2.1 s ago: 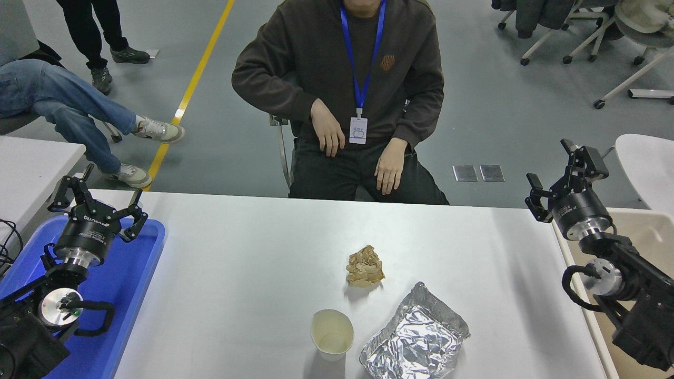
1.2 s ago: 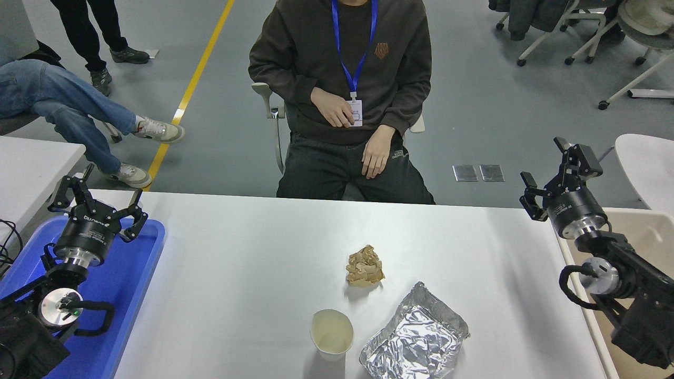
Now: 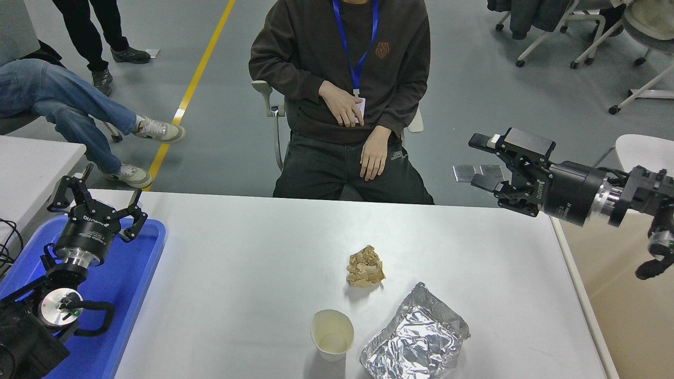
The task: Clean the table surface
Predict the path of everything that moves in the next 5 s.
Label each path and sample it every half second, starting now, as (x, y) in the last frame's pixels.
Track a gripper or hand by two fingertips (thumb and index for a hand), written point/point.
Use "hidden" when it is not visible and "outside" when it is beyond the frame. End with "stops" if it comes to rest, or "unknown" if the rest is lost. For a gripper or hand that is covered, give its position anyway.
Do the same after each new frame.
white paper cup: (332, 335) (332, 335) (332, 335) (332, 335) (332, 335) (332, 335) (333, 334) (337, 333) (335, 305) (344, 259) (378, 213)
left hand: (362, 102)/(363, 123) (364, 101)/(370, 118) (368, 104)/(369, 122) (373, 107)/(373, 125) (370, 106)/(371, 124) (358, 102)/(359, 119) (351, 100)/(352, 117) stops
right hand: (361, 163)/(361, 176) (361, 164)/(362, 177) (367, 164)/(368, 177) (372, 165)/(372, 180) (368, 165)/(368, 179) (356, 161)/(355, 174) (349, 159)/(348, 172) stops
robot's right gripper: (470, 136)/(470, 173) (414, 181)/(428, 207) (355, 237)/(385, 241) (319, 299)/(355, 287) (303, 315)/(340, 300) (317, 330)/(351, 308) (329, 335)/(347, 322) (340, 324)/(340, 324) (337, 292)/(337, 292) (351, 248)/(351, 248) (379, 204)/(379, 204)

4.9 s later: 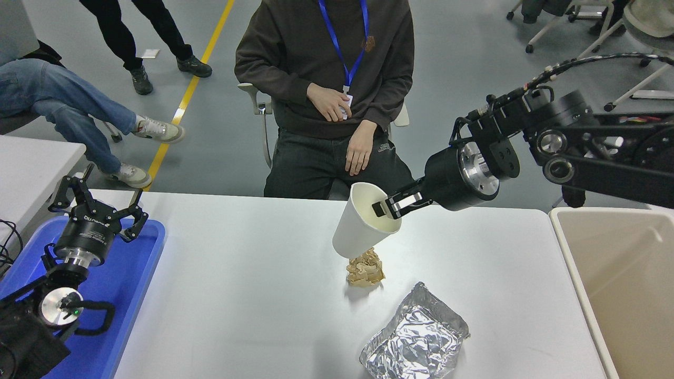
white paper cup: (364, 220) (435, 184) (544, 171) (646, 193) (666, 239) (670, 274) (670, 292) (662, 292) (663, 287) hidden hidden
left hand: (350, 99)/(351, 117) (351, 98)/(353, 115) (353, 97)/(359, 112) (365, 151)/(370, 165) (368, 162)/(363, 173) (370, 173)/(366, 180) (382, 175)/(378, 184) (383, 174)/(379, 185) (378, 172)/(374, 184) (361, 154)/(361, 169) (357, 149)/(358, 165)
right hand: (347, 158)/(345, 172) (354, 158)/(353, 172) (359, 149)/(363, 163) (361, 146)/(365, 161) (365, 151)/(366, 163) (374, 167)/(374, 181) (383, 167)/(383, 179) (386, 182)/(384, 196) (387, 179)/(385, 193) (390, 168)/(388, 182) (391, 165)/(389, 179)
robot's right gripper: (370, 213)/(370, 213) (446, 175)/(446, 175) (567, 167)/(567, 167) (664, 193)/(664, 193) outside outside outside outside outside (655, 277)/outside (655, 273)/outside

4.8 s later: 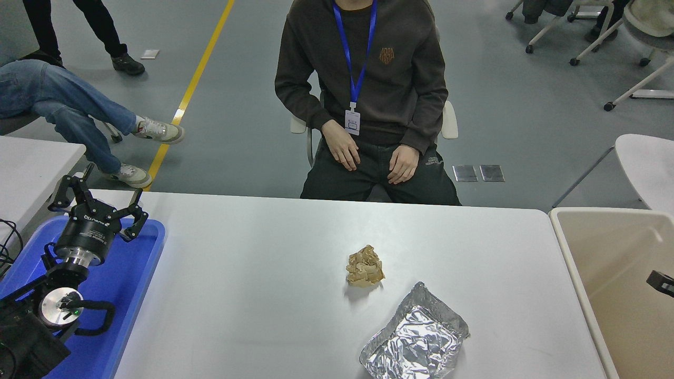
robot's right gripper: (654, 275)/outside (661, 262)/outside outside outside (638, 182)/(609, 216) (573, 167)/(541, 200) (531, 177)/(507, 211) (534, 176)/(508, 209) (527, 159)/(504, 195) (532, 136)/(518, 174) (474, 152)/(476, 184)

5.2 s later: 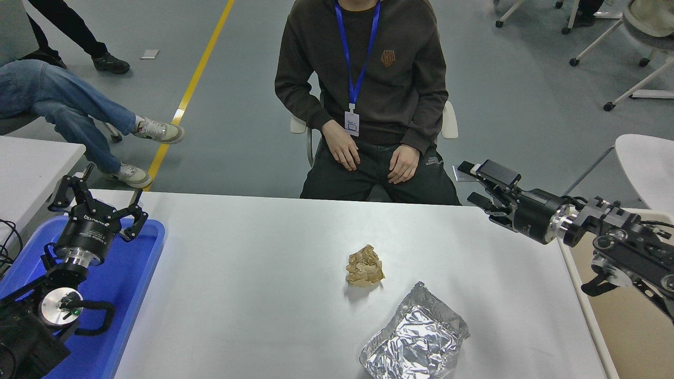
aluminium foil tray: (415, 338) (415, 338) (415, 338) (415, 338) (415, 338) (415, 338) (413, 337) (407, 332) (408, 318) (425, 299) (455, 259)
left hand: (357, 149)/(358, 165) (357, 149)/(358, 165) (357, 149)/(358, 165) (357, 149)/(358, 165) (357, 149)/(358, 165) (357, 149)/(358, 165) (360, 150)/(361, 165) (367, 149)/(368, 164) (376, 139)/(377, 152) stops
right hand: (391, 165)/(389, 179) (391, 165)/(389, 179) (391, 165)/(389, 179) (391, 165)/(389, 179) (391, 165)/(389, 179) (392, 165)/(389, 179) (395, 165)/(394, 178) (402, 161)/(401, 174) (407, 147)/(407, 158) stops
robot's right gripper: (452, 172)/(462, 198) (430, 212)/(453, 222) (423, 265)/(449, 258) (428, 301)/(454, 280) (426, 320)/(451, 296) (423, 326)/(446, 303) (432, 319)/(432, 319) (435, 313)/(435, 313) (436, 298)/(436, 298) (457, 275)/(457, 275) (487, 233)/(487, 233)

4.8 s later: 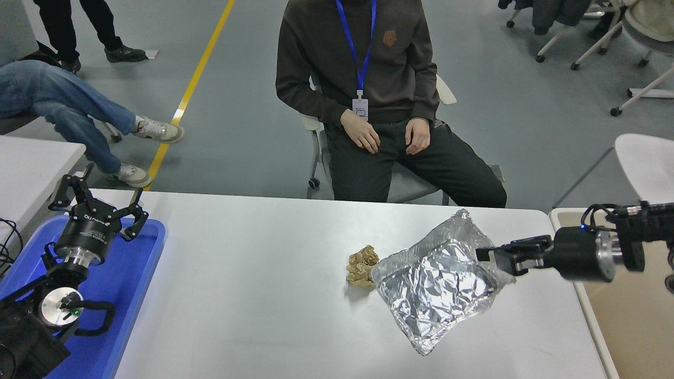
aluminium foil tray: (442, 279) (473, 230) (556, 208) (623, 207) (654, 238) (661, 260) (659, 275) (651, 294) hidden hidden hidden
robot's right gripper: (475, 252)/(475, 252) (511, 208)/(511, 208) (599, 194)/(599, 194) (673, 219)/(673, 219) outside outside outside outside outside outside outside

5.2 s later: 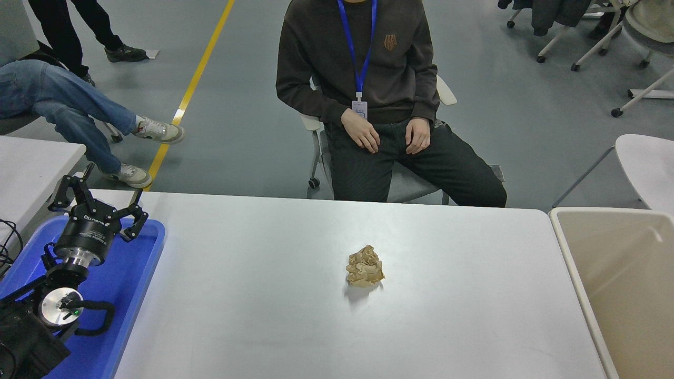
left hand: (377, 137)/(378, 148) (377, 135)/(377, 147) (341, 14)/(342, 4) (317, 5)/(318, 0) (326, 11)/(340, 0) (340, 15)/(351, 0) (343, 20)/(355, 1) (339, 17)/(349, 0) stops
right hand: (406, 142)/(406, 153) (404, 142)/(404, 153) (384, 143)/(383, 155) (378, 142)/(377, 154) (382, 143)/(381, 155) (396, 145)/(395, 156) (393, 145)/(392, 156) stops
robot's right gripper: outside outside (672, 233)/(636, 263) (609, 185)/(570, 215) (536, 163)/(500, 195) (510, 167)/(481, 198) (512, 173)/(489, 203) (470, 169)/(461, 199) (413, 172)/(427, 192) (378, 187)/(402, 200) (351, 223)/(387, 233)

